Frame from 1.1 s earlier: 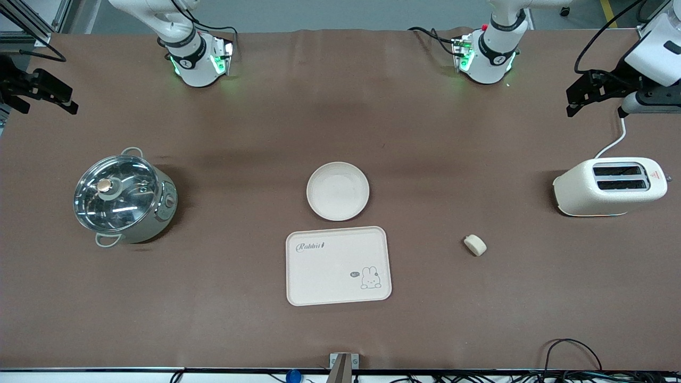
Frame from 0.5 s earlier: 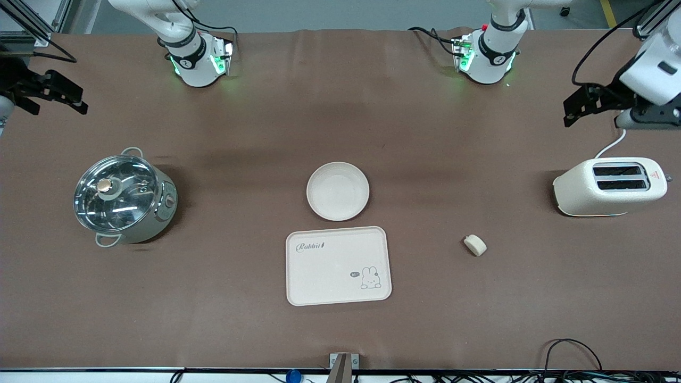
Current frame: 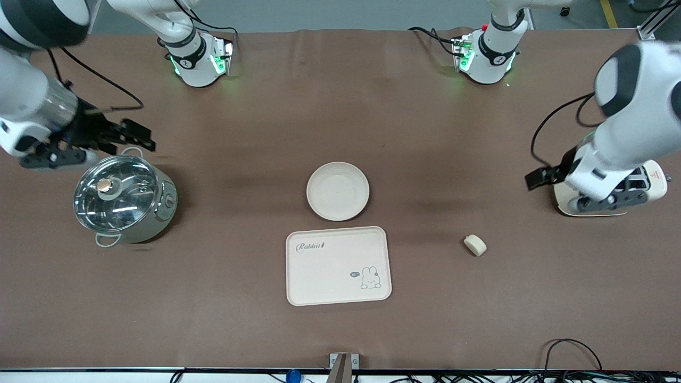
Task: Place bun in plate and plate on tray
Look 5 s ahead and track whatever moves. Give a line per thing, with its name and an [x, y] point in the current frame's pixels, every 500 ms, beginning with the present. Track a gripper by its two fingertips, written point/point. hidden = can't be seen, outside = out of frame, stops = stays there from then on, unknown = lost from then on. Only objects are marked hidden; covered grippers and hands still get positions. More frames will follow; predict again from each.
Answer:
small white bun: [475, 245] [475, 245] [474, 245] [467, 244] [376, 214] [349, 192] [351, 197] [346, 219] [339, 251] [351, 274] [348, 271]
round cream plate: [337, 191] [337, 191] [337, 191] [337, 191] [337, 191] [337, 192] [337, 196] [330, 220] [322, 252] [335, 275] [333, 272]
robot's left gripper: [530, 187]/[567, 181] [486, 233]/[512, 219] [467, 252]/[487, 237] [463, 249]/[469, 244] [374, 218]/[378, 215] [345, 193]/[351, 189] [352, 210]/[372, 191] [433, 237]/[460, 216] [533, 210]/[572, 197] [578, 146]/[624, 142] [574, 123]/[620, 123]
robot's right gripper: [118, 151]/[153, 147] [212, 182]/[242, 183] [270, 185]/[295, 186] [288, 190]/[311, 191] [298, 187]/[320, 187] [305, 194]/[313, 194] [309, 195]/[310, 195] [302, 203]/[303, 203] [290, 250]/[291, 250] [305, 270]/[306, 270] [302, 269]/[303, 269]

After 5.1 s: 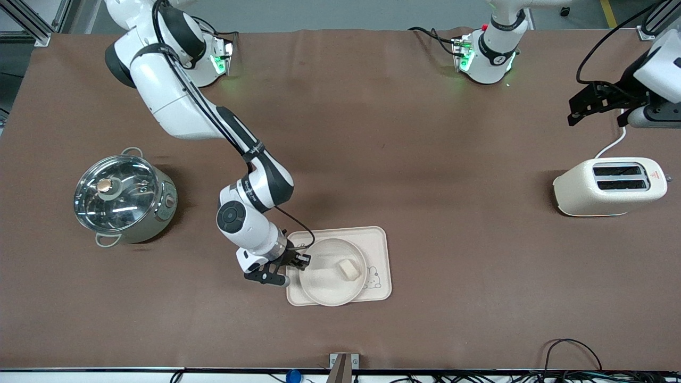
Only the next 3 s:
robot's right gripper: [302, 267]/[303, 268] [301, 259]/[302, 259] [289, 259]/[304, 261] [267, 265]/[294, 270] [180, 250]/[212, 256] [44, 205]/[84, 213] outside/[35, 151]

